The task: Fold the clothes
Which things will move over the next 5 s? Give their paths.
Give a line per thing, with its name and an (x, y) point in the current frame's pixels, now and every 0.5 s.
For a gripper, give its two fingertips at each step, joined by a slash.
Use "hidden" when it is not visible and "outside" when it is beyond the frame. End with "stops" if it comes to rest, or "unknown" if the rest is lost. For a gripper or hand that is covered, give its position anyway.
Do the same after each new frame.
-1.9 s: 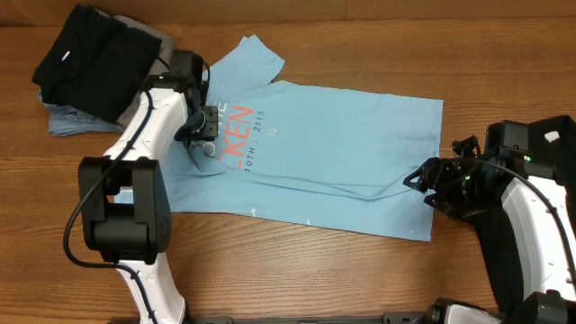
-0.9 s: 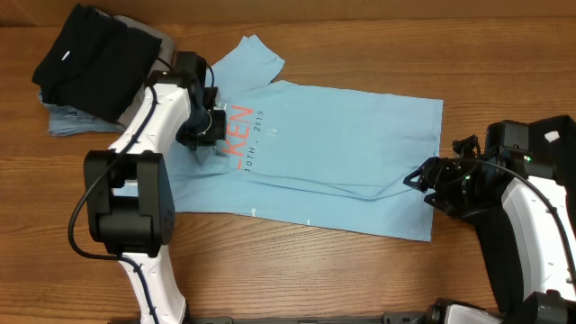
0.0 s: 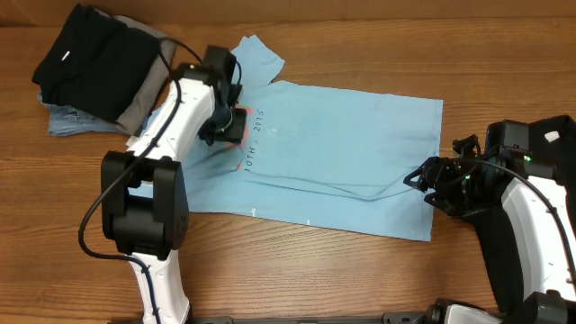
robot's left gripper: (218, 136)/(235, 137) (170, 127)/(190, 126) (175, 134)/(187, 134) (182, 133)/(182, 133) (176, 134)/(187, 134) (181, 139)/(184, 139) (179, 124)/(179, 124) (166, 127)/(178, 127) (170, 132)/(181, 131) (176, 133)/(180, 133) (175, 127)/(175, 127)

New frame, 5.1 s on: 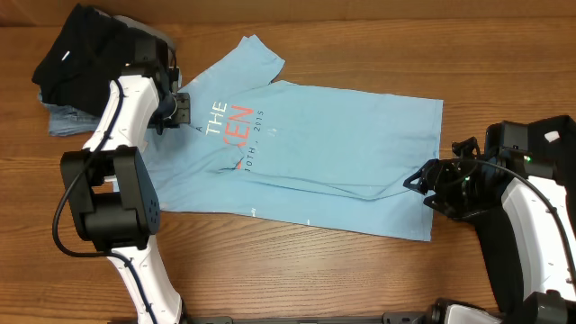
robot's left gripper: (174, 122)/(174, 122) (185, 114)/(185, 114) (177, 110)/(198, 110) (162, 131)/(179, 130) (167, 156)/(183, 155) (173, 174)/(188, 173) (173, 174)/(188, 173) (172, 174)/(188, 173) (173, 173)/(189, 171) (171, 171)/(190, 169) (167, 140)/(189, 138)
robot's right gripper: (404, 185)/(423, 201) (404, 184)/(424, 199) (404, 184)/(424, 199) (417, 184)/(435, 198) (410, 165)/(428, 178) (407, 169)/(420, 178) (410, 166)/(422, 175) (413, 179)/(413, 179) (428, 172)/(428, 172) (426, 174)/(440, 189) (425, 199)/(441, 215)

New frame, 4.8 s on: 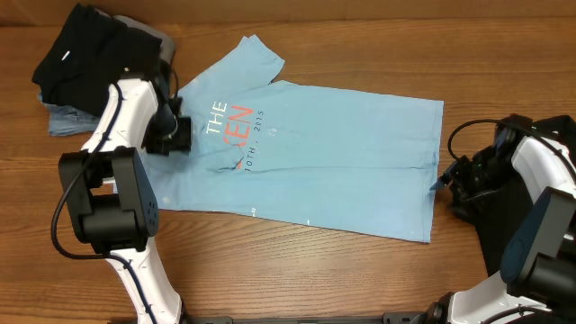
light blue T-shirt: (286, 149) (286, 149) (288, 151) (289, 151) (289, 151) (289, 151) (289, 151) (289, 151) (289, 151) (288, 153) (285, 163)
robot's left gripper: (169, 154)/(187, 152) (172, 140)/(188, 138) (180, 146)/(186, 146) (164, 124)/(177, 123) (119, 149)/(123, 147) (95, 207)/(116, 191) (120, 216)/(148, 191) (122, 212)/(139, 198) (121, 204)/(134, 193) (126, 199)/(132, 194) (133, 215)/(134, 214)
robot's right gripper: (431, 190)/(445, 206) (422, 226)/(428, 232) (429, 232)/(441, 243) (442, 179)/(464, 201) (448, 180)/(474, 204) (423, 213)/(449, 243) (413, 211)/(434, 240) (410, 215)/(428, 244) (409, 217)/(428, 246) (415, 230)/(428, 253) (428, 260)/(428, 261)

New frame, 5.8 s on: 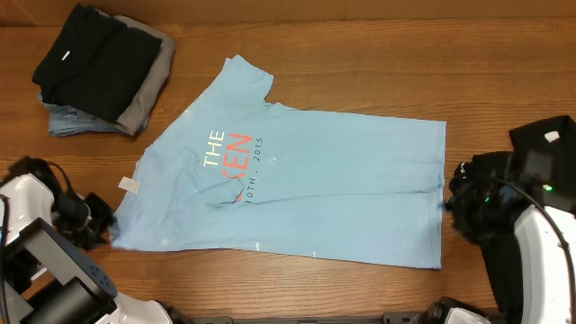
robot's left gripper: (109, 242)/(119, 231) (69, 201)/(108, 166) (127, 144)/(166, 124) (171, 96)/(216, 91) (185, 61)/(222, 59) (211, 65)/(244, 66) (207, 72)/(237, 74) (222, 77)/(222, 77) (218, 67)/(219, 67) (218, 82)/(218, 82) (216, 71)/(216, 71)
robot's right gripper: (437, 210)/(450, 227) (436, 137)/(465, 152) (432, 132)/(455, 142) (439, 106)/(464, 123) (439, 123)/(463, 149) (439, 134)/(464, 161) (439, 139)/(464, 166) (451, 121)/(477, 144) (445, 109)/(464, 124) (432, 120)/(452, 133) (423, 125)/(433, 130)

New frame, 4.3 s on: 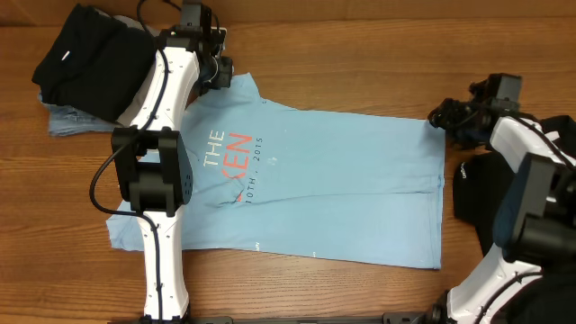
light blue T-shirt: (280, 179) (280, 180) (280, 181) (280, 185) (280, 192) (279, 198) (278, 204) (277, 211) (277, 215) stops
robot's left gripper: (218, 80)/(219, 80) (217, 75)/(217, 75) (213, 73)/(213, 73) (189, 71)/(189, 71) (170, 109)/(170, 109) (170, 115)/(170, 115) (180, 150)/(180, 150) (176, 170)/(176, 170) (172, 203)/(174, 203) (163, 215)/(168, 214) (153, 211)/(179, 207)
robot's right gripper: (430, 118)/(449, 131) (425, 121)/(442, 131) (432, 132)/(436, 134) (440, 135)/(441, 136) (433, 157)/(433, 157) (445, 153)/(445, 153) (450, 176)/(450, 176) (445, 209)/(445, 209) (443, 220)/(443, 220) (437, 228)/(445, 235) (426, 209)/(442, 223)

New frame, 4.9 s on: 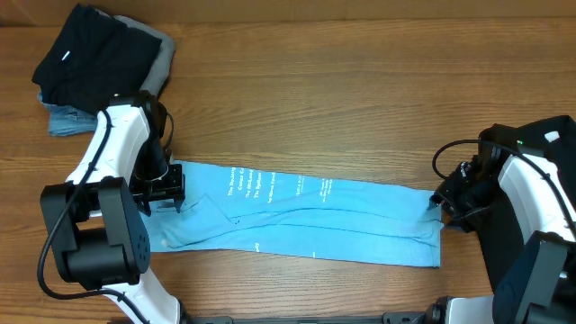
robot's left gripper: (151, 215)/(178, 211) (167, 184)/(189, 179) (164, 178)/(187, 173) (160, 192)/(185, 187) (164, 212)/(184, 208) (170, 227)/(171, 227) (135, 224)/(172, 213) (164, 190)/(179, 186) (156, 195)/(167, 192) (177, 199)/(186, 196) (160, 199)/(161, 199)
robot's right gripper: (428, 210)/(445, 225) (422, 229)/(433, 239) (429, 244)/(429, 245) (431, 243)/(431, 243) stops

